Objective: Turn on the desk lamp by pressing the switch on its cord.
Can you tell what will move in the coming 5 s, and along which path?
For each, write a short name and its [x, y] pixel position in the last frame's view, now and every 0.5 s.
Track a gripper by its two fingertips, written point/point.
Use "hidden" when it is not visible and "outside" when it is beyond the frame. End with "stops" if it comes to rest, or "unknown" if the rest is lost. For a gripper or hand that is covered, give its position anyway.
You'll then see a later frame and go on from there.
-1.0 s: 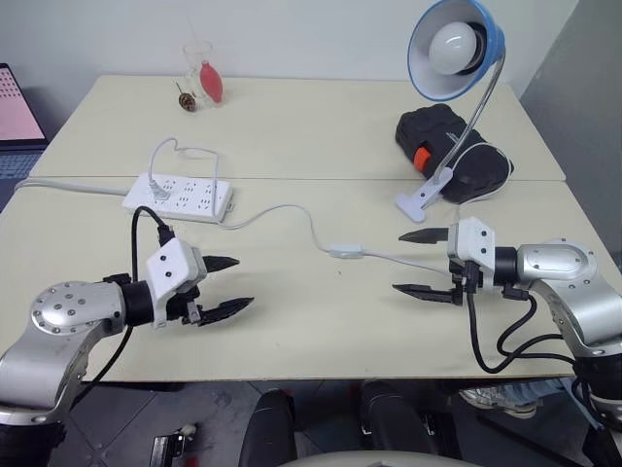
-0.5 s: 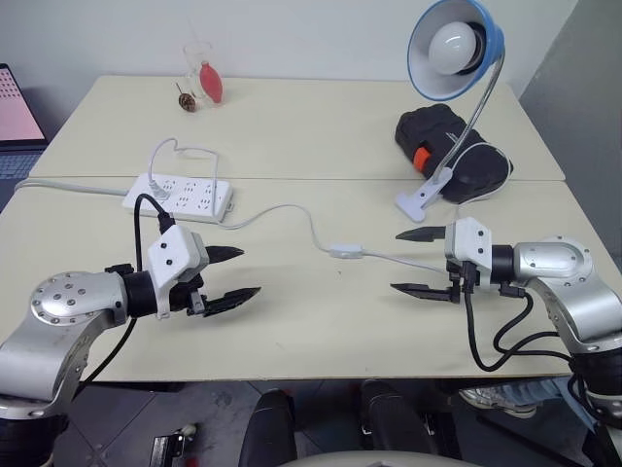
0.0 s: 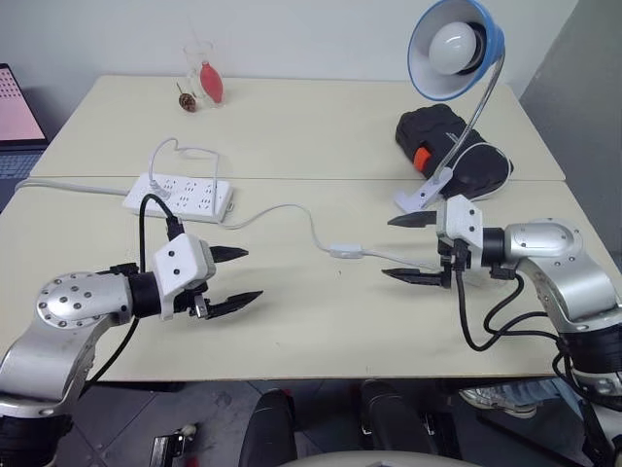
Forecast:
white inline cord switch: [346, 251] [346, 251] [346, 251] [343, 253] [334, 259] [328, 263] [328, 263] [328, 265] [328, 265] [325, 253] [328, 240]
left gripper: [249, 253]/[263, 291] [266, 262]/[278, 302] [265, 265]/[276, 304] [271, 252]/[284, 290] [293, 244]/[304, 283] [314, 245]/[323, 282] [322, 244]/[330, 281] [324, 261]/[326, 273] [324, 260]/[326, 273] [294, 244]/[302, 287] [255, 244]/[272, 289]
right gripper: [387, 223]/[381, 270] [361, 227]/[354, 264] [353, 239]/[351, 261] [351, 248]/[349, 261] [343, 254]/[341, 267] [337, 258]/[336, 270] [336, 258]/[335, 270] [335, 259]/[335, 271] [335, 259]/[335, 272] [334, 247]/[333, 260] [342, 229]/[340, 248]

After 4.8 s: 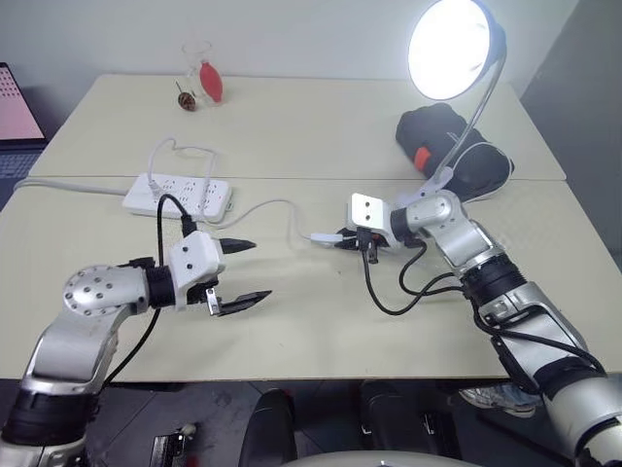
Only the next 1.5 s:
left gripper: [257, 245]/[272, 291] [253, 242]/[273, 286] [236, 254]/[261, 293] [232, 256]/[261, 292]
right gripper: [335, 233]/[333, 245] [351, 221]/[350, 252] [379, 252]/[368, 296] [392, 255]/[377, 300]

